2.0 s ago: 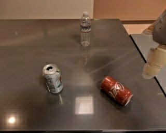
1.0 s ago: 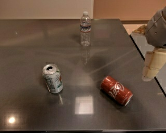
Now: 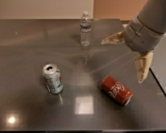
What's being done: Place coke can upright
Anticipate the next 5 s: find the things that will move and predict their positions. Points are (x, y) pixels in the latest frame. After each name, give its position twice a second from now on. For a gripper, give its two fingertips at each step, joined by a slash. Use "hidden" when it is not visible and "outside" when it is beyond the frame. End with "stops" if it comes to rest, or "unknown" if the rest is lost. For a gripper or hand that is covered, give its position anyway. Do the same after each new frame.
robot gripper: (101, 43)/(140, 83) (95, 52)/(143, 85) (94, 60)/(145, 84) (93, 67)/(146, 83) (93, 69)/(145, 82) (91, 74)/(143, 81) (87, 84)/(139, 82) (89, 91)/(138, 81) (93, 94)/(137, 80) (97, 97)/(137, 79) (100, 100)/(136, 79)

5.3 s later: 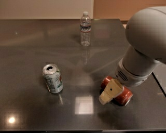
red coke can: (117, 91) (117, 91) (117, 91) (116, 91) (114, 89) (110, 86) (106, 83) (108, 78) (109, 75) (109, 75) (108, 73)
robot gripper: (102, 102)/(135, 79) (103, 106)/(133, 81) (106, 107)/(129, 84) (110, 103)/(124, 87) (109, 100)/(123, 87) (103, 96)/(120, 86) (98, 90)/(118, 86) (97, 81)/(118, 84) (95, 75)/(117, 84) (96, 74)/(117, 84) (95, 71)/(116, 83)

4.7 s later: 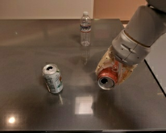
red coke can: (109, 75) (109, 72) (110, 69) (111, 66) (111, 62) (112, 59) (110, 58) (107, 57) (105, 61) (102, 65) (101, 71)
robot gripper: (96, 74)/(117, 84) (95, 70)/(115, 82) (98, 65)/(114, 80) (100, 60)/(113, 77) (102, 54)/(110, 74) (104, 49)/(110, 71) (103, 49)/(109, 70) (102, 46)/(105, 69) (102, 48)/(102, 72) (101, 52)/(100, 75) (100, 58)/(98, 81)

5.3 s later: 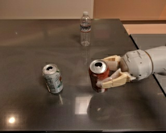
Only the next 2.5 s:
red coke can: (99, 76) (99, 79) (99, 82) (100, 84) stops
robot gripper: (100, 62)/(97, 84) (100, 66)/(96, 87) (100, 70)/(96, 90) (102, 72)/(97, 91) (102, 73)/(97, 91) (102, 74)/(97, 92)

